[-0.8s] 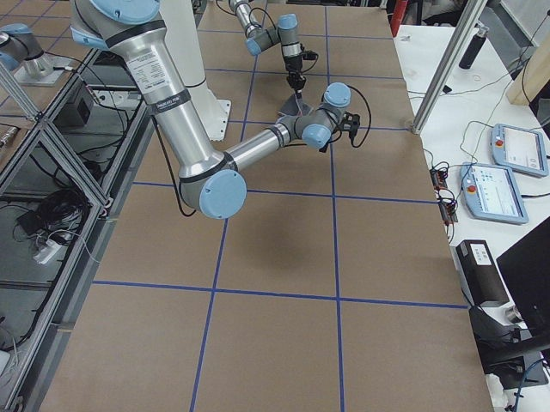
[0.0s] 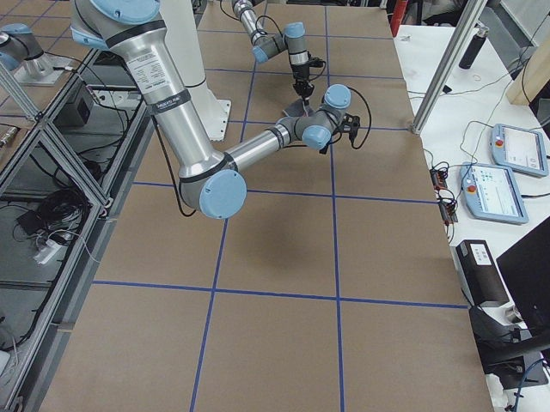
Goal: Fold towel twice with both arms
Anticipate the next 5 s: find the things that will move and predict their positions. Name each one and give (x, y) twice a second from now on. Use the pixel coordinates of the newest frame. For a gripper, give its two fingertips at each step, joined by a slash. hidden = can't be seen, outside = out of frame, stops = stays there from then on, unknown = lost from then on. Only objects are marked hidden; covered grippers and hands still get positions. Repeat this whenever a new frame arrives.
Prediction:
grey and pink towel: (298, 111) (299, 111) (302, 112) (302, 112) (305, 111) (307, 111) stops
robot's left gripper: (305, 104)/(306, 104) (309, 104)/(309, 104) (307, 102)/(316, 103) (306, 102)/(318, 104) (309, 107)/(322, 109) (319, 109)/(331, 111) (324, 108)/(337, 110) (334, 94)/(348, 94) (348, 59)/(359, 60) (347, 31)/(351, 37) (336, 11)/(338, 18)
robot's right gripper: (326, 131)/(322, 150) (326, 131)/(322, 150) (326, 134)/(323, 153) (327, 135)/(323, 154) (328, 134)/(324, 153) (328, 134)/(325, 153) (328, 134)/(325, 153) (332, 134)/(328, 153) (348, 153)/(349, 172) (359, 188)/(366, 208) (357, 225)/(363, 248)

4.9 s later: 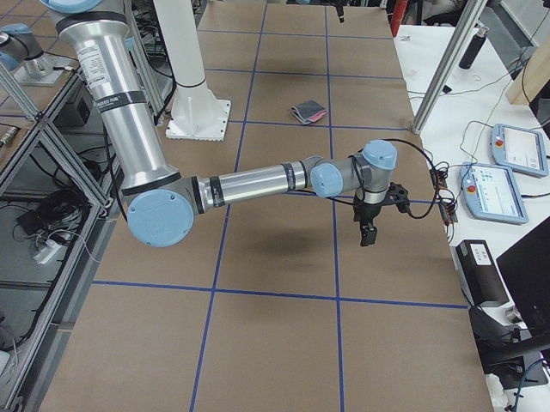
robot's left gripper: (338, 14)/(340, 21) (328, 1)/(327, 9) (324, 0)/(322, 8) outside outside stops
robot's right gripper: (357, 221)/(364, 244) (342, 252)/(346, 278) (336, 248)/(338, 275) (328, 233)/(328, 260) (318, 234)/(318, 263) (313, 250)/(313, 280) (303, 262)/(304, 293) stops

